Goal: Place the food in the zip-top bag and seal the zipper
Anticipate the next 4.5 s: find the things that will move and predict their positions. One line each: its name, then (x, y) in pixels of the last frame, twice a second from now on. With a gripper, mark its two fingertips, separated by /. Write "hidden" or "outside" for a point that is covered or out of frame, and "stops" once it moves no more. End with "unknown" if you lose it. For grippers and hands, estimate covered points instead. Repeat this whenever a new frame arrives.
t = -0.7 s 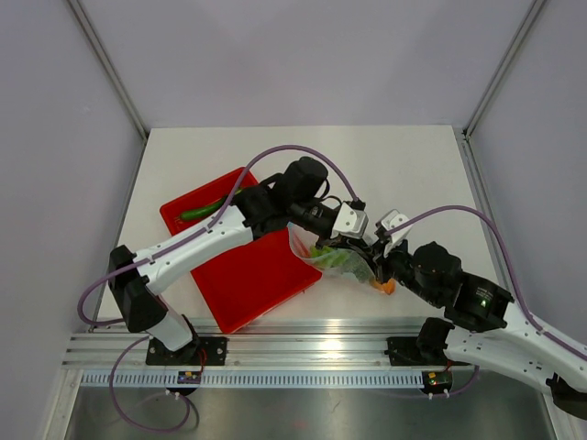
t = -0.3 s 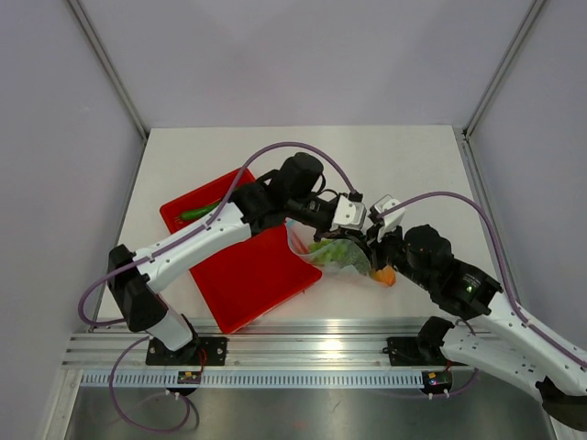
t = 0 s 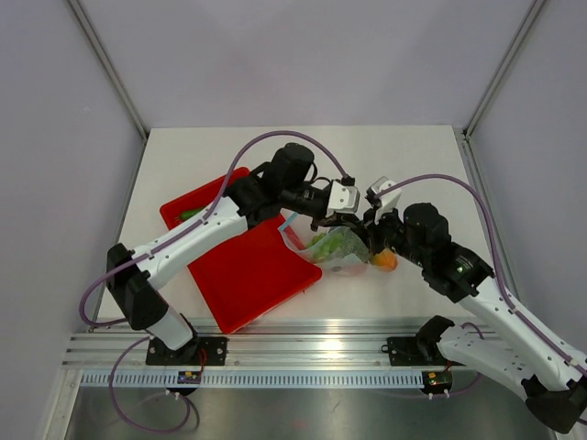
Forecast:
clear zip-top bag with toy food: (338, 247) (340, 243) (344, 240) (356, 234) (364, 228) (361, 225) (358, 218) (359, 206) stops
robot's left gripper: (358, 224)/(358, 224) (360, 214)/(360, 214) (358, 212)/(358, 213) (348, 211)/(348, 211) (320, 213)/(320, 213) (306, 211)/(306, 211) (304, 206)/(304, 206) (316, 161)/(316, 162) (295, 178)/(309, 203) (264, 179)/(289, 196)
robot's right gripper: (352, 226)/(352, 226) (357, 218)/(357, 218) (366, 214)/(366, 214) (384, 205)/(384, 205) (400, 199)/(400, 199) (403, 201)/(403, 201) (400, 199)/(400, 199) (411, 158)/(411, 158) (409, 195)/(443, 203) (427, 203)/(460, 221)

